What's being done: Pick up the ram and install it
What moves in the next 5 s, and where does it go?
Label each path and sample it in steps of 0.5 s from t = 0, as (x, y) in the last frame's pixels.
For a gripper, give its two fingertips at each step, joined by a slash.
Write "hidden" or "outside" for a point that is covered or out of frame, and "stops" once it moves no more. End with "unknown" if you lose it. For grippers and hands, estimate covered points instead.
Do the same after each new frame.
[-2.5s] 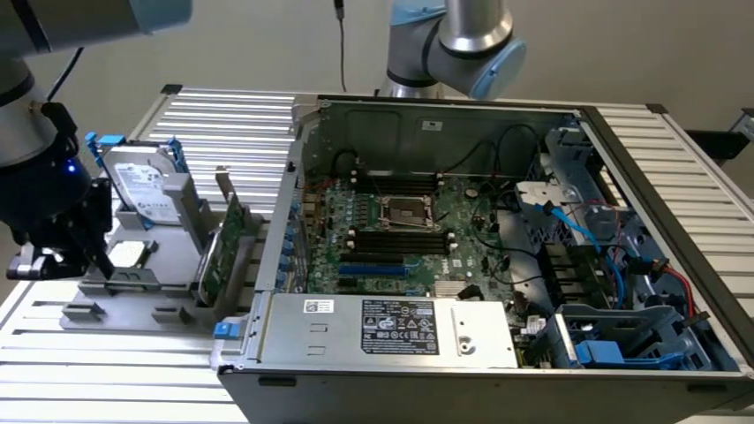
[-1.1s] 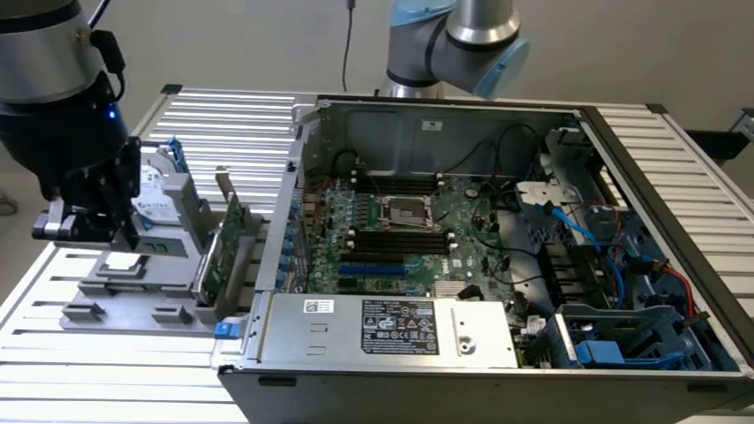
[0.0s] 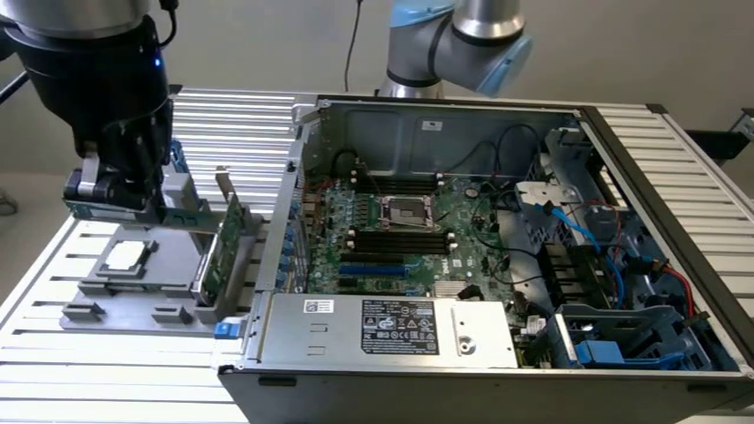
green RAM stick: (144, 217) (161, 207) (179, 196) (197, 186) (223, 187) (251, 187) (279, 185) (306, 184) (328, 181) (350, 177) (371, 173)
gripper: (156, 216)/(155, 219) (172, 200)/(170, 204) (189, 189)/(188, 192) (214, 186)/(213, 189) (240, 187)/(239, 190) (268, 186)/(267, 189) (295, 185)/(294, 188) (321, 184)/(321, 187) (348, 181)/(348, 184) (371, 177)/(371, 180) (383, 173)/(383, 175)

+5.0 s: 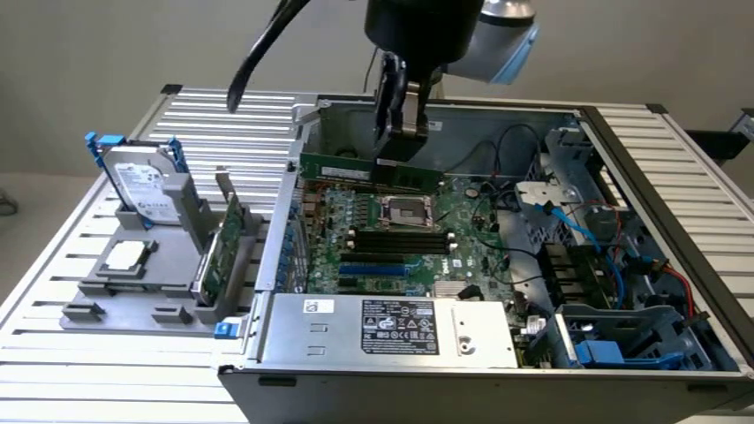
green RAM stick: (371, 173) (378, 168) (385, 163) (392, 158) (399, 154) (407, 152) (412, 150) stops
gripper: (383, 173)/(383, 175) (390, 168)/(390, 170) (396, 163)/(397, 165) (402, 158)/(402, 160) (408, 154)/(408, 156) (415, 151)/(415, 153) (421, 148)/(421, 150) stops

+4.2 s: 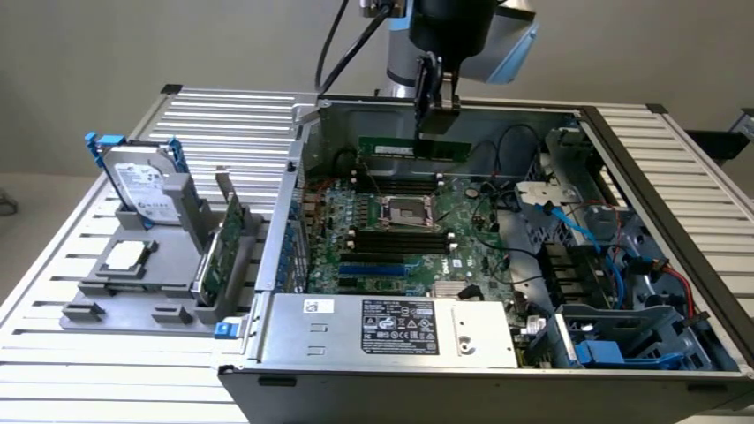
green RAM stick: (413, 150) (413, 150) (413, 150) (413, 150) (412, 158) (411, 167) (410, 175) (410, 183) (410, 191) (410, 198) (409, 203)
gripper: (421, 148)/(421, 150) (420, 149)/(421, 150) (420, 149)/(421, 150) (420, 149)/(421, 150) (418, 152)/(418, 153) (417, 160)/(417, 162) (417, 174)/(417, 176) (417, 184)/(417, 186) (416, 190)/(417, 192) (418, 196)/(419, 198) (418, 201)/(418, 203)

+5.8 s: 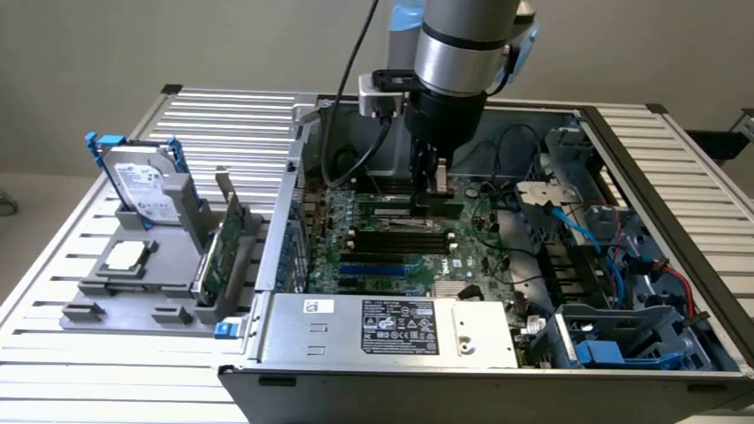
green RAM stick: (409, 211) (408, 215) (408, 220) (407, 224) (406, 228) (405, 231) (403, 234) stops
gripper: (417, 209)/(417, 211) (416, 214)/(416, 216) (415, 218)/(415, 220) (414, 223)/(414, 225) (413, 226)/(414, 228) (412, 229)/(412, 231) stops

